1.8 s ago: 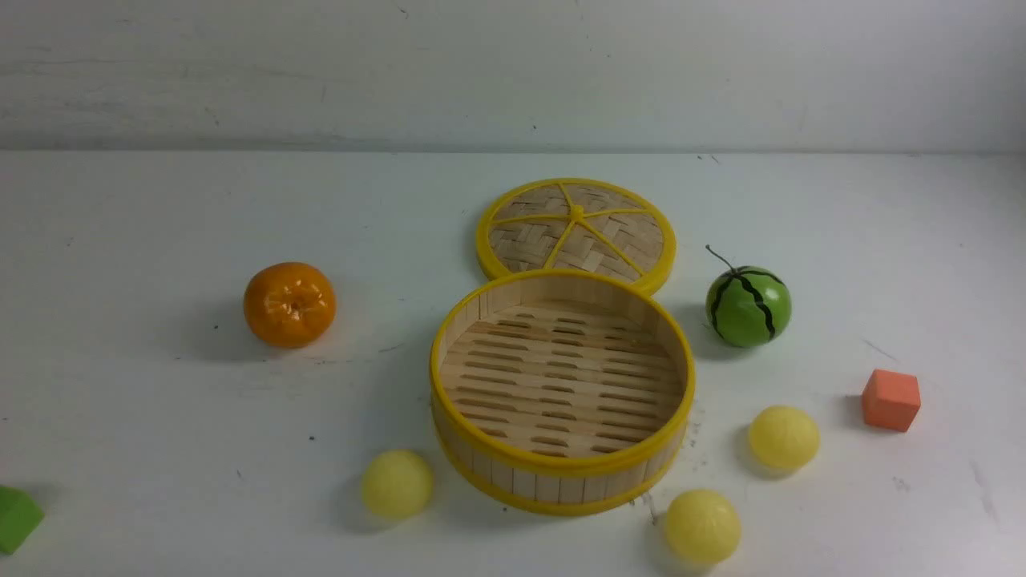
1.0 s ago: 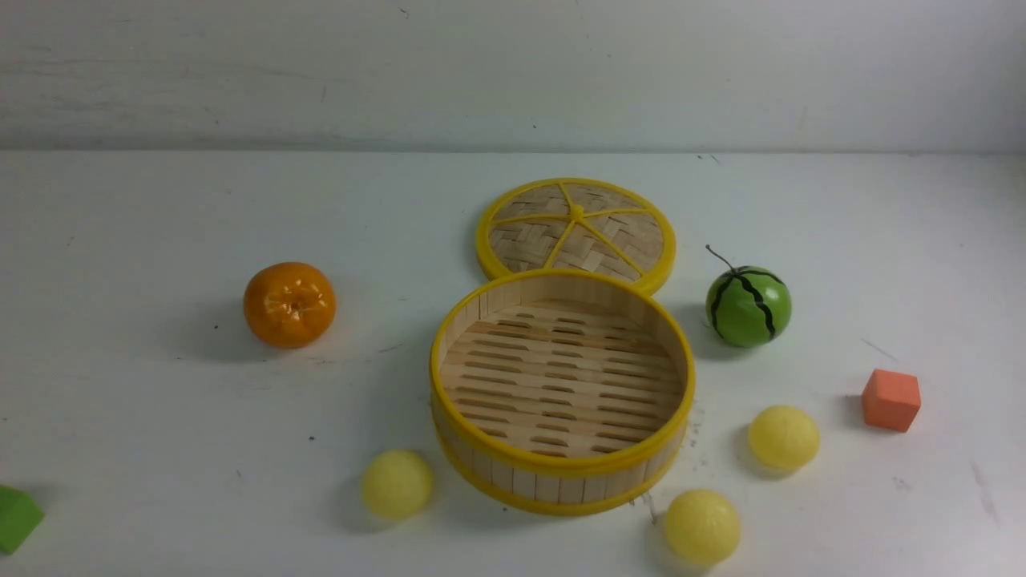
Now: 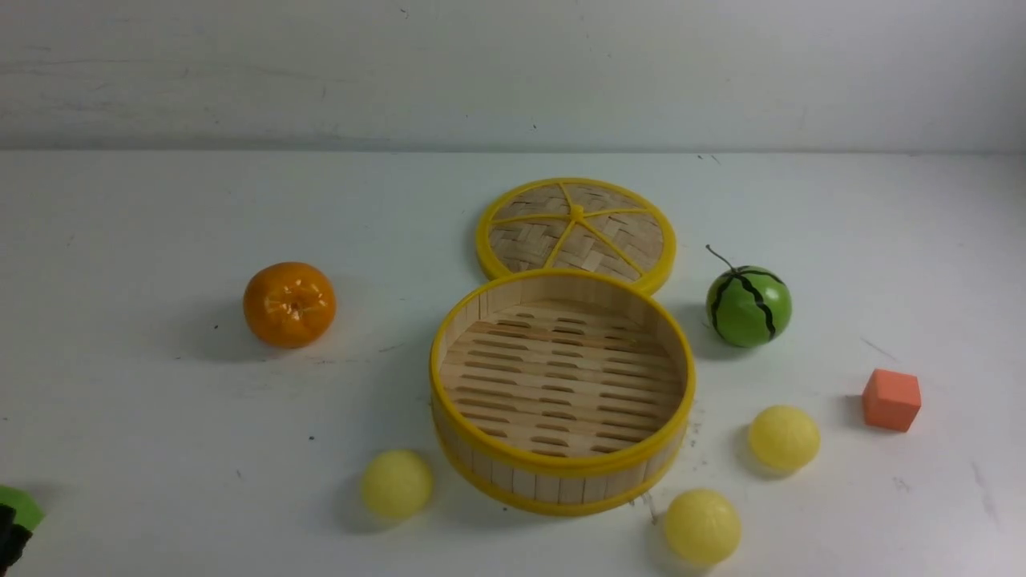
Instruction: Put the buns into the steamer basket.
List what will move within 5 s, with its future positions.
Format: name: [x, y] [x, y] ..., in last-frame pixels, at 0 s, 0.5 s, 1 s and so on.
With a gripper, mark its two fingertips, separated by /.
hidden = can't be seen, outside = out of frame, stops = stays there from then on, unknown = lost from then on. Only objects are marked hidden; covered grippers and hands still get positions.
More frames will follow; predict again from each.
yellow bun: [398, 484] [398, 484] [398, 484] [398, 484] [398, 484] [398, 484] [398, 484] [398, 484] [398, 388] [458, 333] [493, 340]
robot's left gripper: outside [181, 575]/[181, 575] [366, 510]/[367, 510] [409, 477]/[422, 481] [401, 467]/[430, 478] [408, 452]/[437, 463] [408, 458]/[436, 469] [424, 460]/[424, 460] [410, 363]/[410, 363] [464, 302]/[464, 302] [525, 321]/[525, 321]

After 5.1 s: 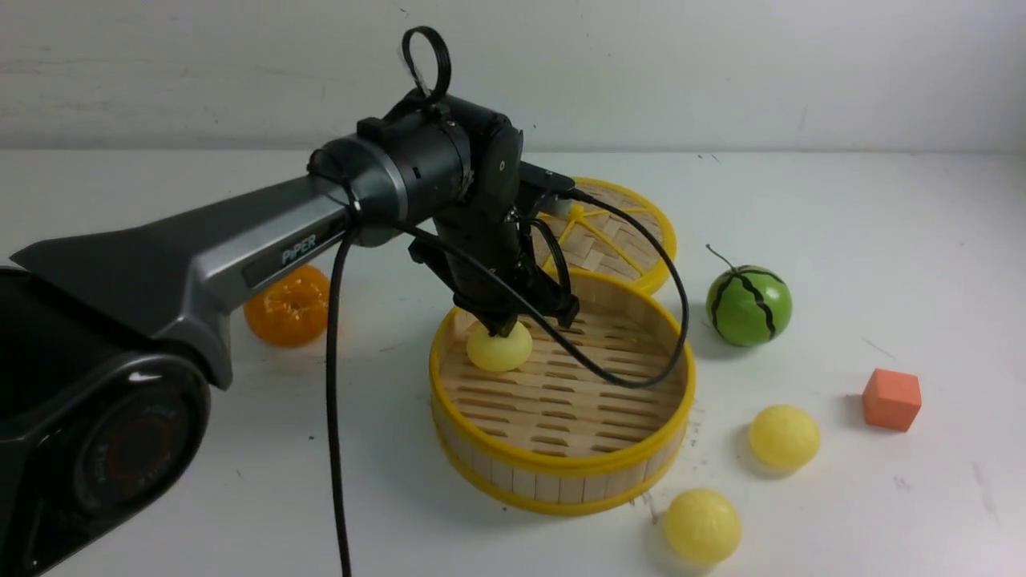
yellow bun: [702, 527] [702, 527] [702, 527] [702, 527] [702, 527] [702, 527] [702, 527] [701, 527] [701, 527] [725, 520] [657, 363]
robot's left gripper: [525, 321]/[525, 321] [487, 275]/[550, 294] [399, 157]/[399, 157] [192, 440]/[192, 440] [186, 575]/[186, 575] outside stops
robot's right gripper: outside outside outside outside outside [1007, 525]/outside [755, 521]/[789, 510] [684, 507]/[714, 497] [677, 512]/[706, 502] [707, 510]/[709, 509] [679, 351]/[682, 350]

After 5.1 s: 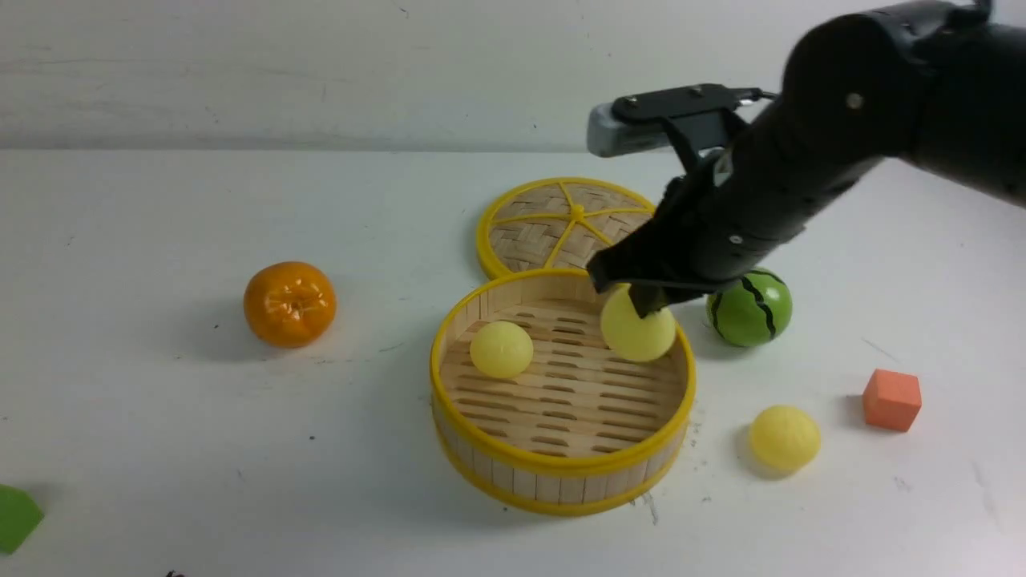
yellow bun: [638, 324] [591, 351] [594, 344] [592, 343] [592, 343] [592, 343] [592, 343] hidden hidden hidden [592, 343]
yellow bun: [784, 439] [784, 439] [784, 439] [784, 439] [787, 438] [788, 437] [747, 425] [643, 397] [591, 406] [585, 415] [585, 414]
robot's right gripper: [639, 304]/[642, 304] [585, 333]/[604, 329] [696, 291]/[747, 278] [780, 403]/[813, 405] [759, 426]/[796, 426] [771, 425]/[791, 425] [790, 410]/[792, 409] [618, 360]/[621, 359] [584, 400]/[597, 396] [636, 359]/[687, 343] [945, 495]/[945, 495]

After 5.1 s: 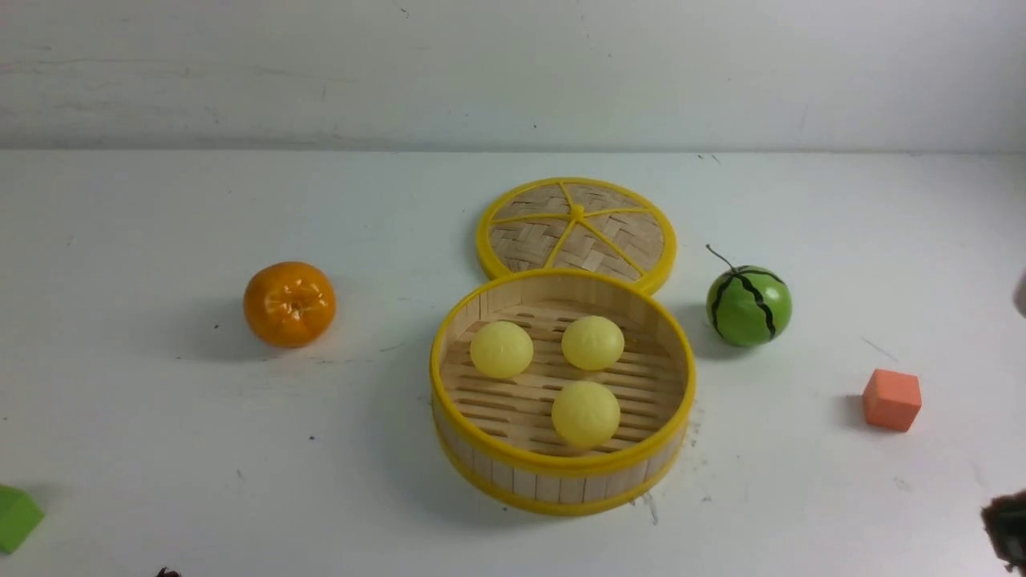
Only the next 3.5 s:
robot's left gripper: outside outside outside outside outside [39, 516]/[52, 517] outside outside
robot's right gripper: [988, 521]/[988, 521] outside outside outside stops

